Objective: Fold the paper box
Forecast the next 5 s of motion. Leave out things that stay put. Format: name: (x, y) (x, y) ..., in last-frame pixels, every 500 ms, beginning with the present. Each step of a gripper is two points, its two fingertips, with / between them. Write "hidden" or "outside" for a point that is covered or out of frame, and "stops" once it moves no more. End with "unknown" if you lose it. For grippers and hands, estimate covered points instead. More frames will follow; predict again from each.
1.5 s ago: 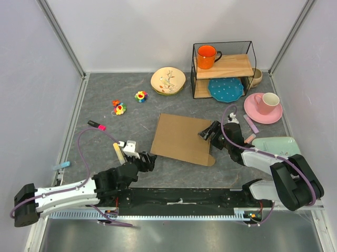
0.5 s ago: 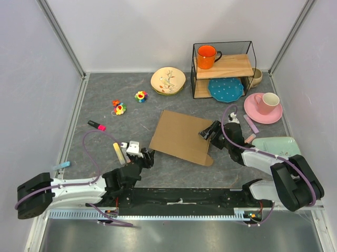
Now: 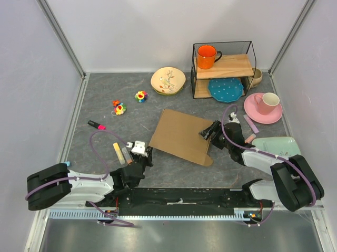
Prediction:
robot's left gripper: (151, 146)/(152, 146) (149, 140)/(149, 140) (139, 127)/(154, 125) (157, 128)/(170, 128) (154, 129)/(166, 128) (154, 129)/(166, 127) (155, 141)/(162, 140) (151, 140)/(161, 137) (154, 139)/(161, 137) (146, 132)/(158, 128) (155, 135)/(160, 133)
robot's right gripper: (200, 134)/(210, 139) (201, 136)/(210, 141) (200, 136)/(211, 141) (200, 136)/(211, 140) (201, 136)/(212, 140) (203, 135)/(213, 139) (201, 128)/(209, 130) (204, 130)/(213, 133) (205, 130)/(215, 134) (212, 129)/(226, 135) (206, 131)/(216, 135)

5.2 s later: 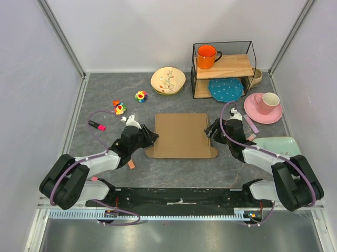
robot's left gripper: (155, 137)/(158, 135) (154, 137)/(157, 136) (153, 137)/(157, 136) (145, 130)/(153, 126) (146, 134)/(146, 134) (150, 136)/(150, 136) (150, 143)/(150, 143) (151, 142)/(151, 142) (153, 143)/(153, 143) (153, 139)/(153, 139) (152, 137)/(152, 137)
robot's right gripper: (205, 130)/(214, 134) (206, 131)/(210, 132) (208, 132)/(208, 132) (214, 128)/(221, 131) (217, 141)/(217, 141) (212, 140)/(212, 140) (210, 140)/(210, 140) (208, 141)/(208, 141) (210, 141)/(210, 141) (213, 137)/(213, 137) (214, 133)/(214, 133)

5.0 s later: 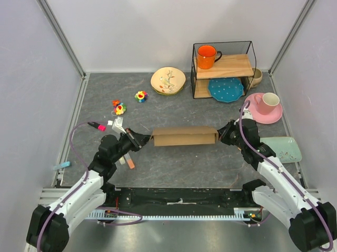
robot's left gripper: (152, 136)/(152, 136) (154, 127)/(154, 127) (151, 135)/(151, 135) (134, 135)/(136, 134) (123, 128)/(129, 124) (126, 125)/(133, 122) (132, 121)/(139, 120) (137, 123)/(146, 123) (140, 121)/(149, 124) (146, 122)/(151, 125) (151, 123)/(151, 124)
robot's right gripper: (214, 133)/(214, 133) (216, 128)/(216, 128) (217, 137)/(217, 137) (229, 125)/(239, 127) (220, 124)/(233, 123) (217, 126)/(228, 124) (217, 123)/(221, 123) (216, 125)/(220, 124) stops

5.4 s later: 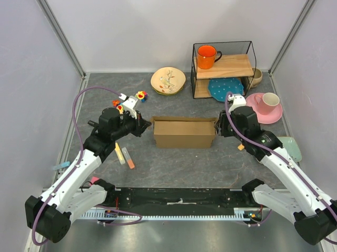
robot's right gripper: (215, 125)/(221, 125) (218, 125)/(218, 125) (216, 124)/(216, 124) (214, 125)/(214, 125) (213, 124)/(213, 124) stops

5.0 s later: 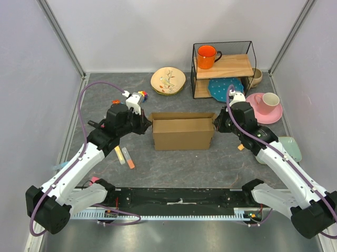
robot's left gripper: (151, 123)/(151, 123) (153, 120)/(153, 120) (153, 124)/(153, 124) (155, 125)/(155, 125) (155, 126)/(157, 126) (153, 124)/(156, 124) (154, 123)/(154, 123) (155, 124)/(155, 124) (156, 127)/(156, 127) stops
robot's right gripper: (214, 122)/(214, 122) (214, 122)/(214, 122) (214, 123)/(214, 123) (215, 123)/(215, 123) (216, 122)/(216, 122) (215, 123)/(215, 123) (215, 123)/(215, 123) (215, 123)/(215, 123) (215, 123)/(215, 123) (215, 125)/(217, 125) (219, 123)/(223, 124)

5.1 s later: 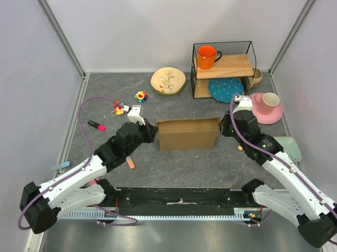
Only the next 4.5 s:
robot's left gripper: (157, 128)/(157, 128) (158, 128)/(158, 128) (158, 127)/(158, 127) (158, 127)/(158, 127) (158, 127)/(158, 127) (152, 128)/(155, 128) (152, 125)/(156, 126) (152, 123)/(158, 124) (156, 120)/(160, 121) (158, 120)/(158, 120)

